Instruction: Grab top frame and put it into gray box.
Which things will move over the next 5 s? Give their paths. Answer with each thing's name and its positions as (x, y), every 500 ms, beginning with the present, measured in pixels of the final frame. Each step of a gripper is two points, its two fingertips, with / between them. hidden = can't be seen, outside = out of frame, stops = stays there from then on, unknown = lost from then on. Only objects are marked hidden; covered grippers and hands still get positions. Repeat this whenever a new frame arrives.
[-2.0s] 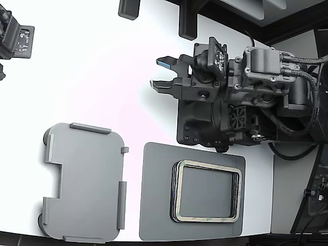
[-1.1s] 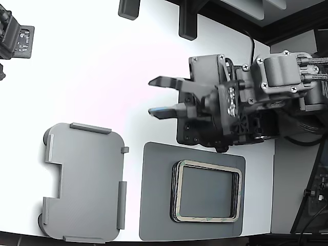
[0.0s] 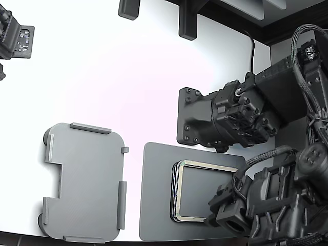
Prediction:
black robot gripper: (204, 221)/(210, 204) (222, 230)/(224, 213) (227, 232)/(229, 214) (226, 231)/(228, 214) (224, 229)/(226, 214) (221, 227)/(223, 213) (220, 226)/(222, 212) (220, 226)/(221, 212) (218, 225)/(220, 212) (218, 224)/(219, 213) (219, 222)/(220, 216)

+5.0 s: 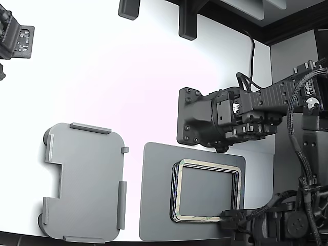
rectangular frame with beige adhesive backing: (208, 191) (214, 197) (215, 203) (189, 204) (146, 202) (109, 198) (100, 191) (91, 183) (88, 185) stops
black robot gripper: (219, 222)/(220, 216) (226, 226)/(227, 221) (217, 238)/(219, 234) (192, 221)/(193, 219) (157, 183)/(156, 186) (128, 154)/(126, 160) (125, 158)/(123, 163) (121, 161)/(119, 166) (117, 163)/(115, 167) (117, 162)/(114, 167) (116, 161)/(113, 165)

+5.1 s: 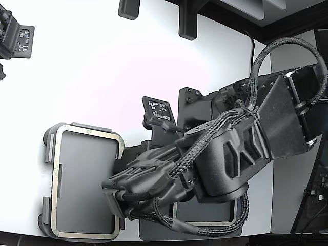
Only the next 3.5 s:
black robot gripper: (115, 160)/(113, 165) (115, 160)/(113, 165) (113, 157)/(111, 165) (111, 154)/(108, 165) (110, 130)/(97, 136) (137, 62)/(125, 79) (151, 48)/(144, 70) (155, 60)/(150, 83)

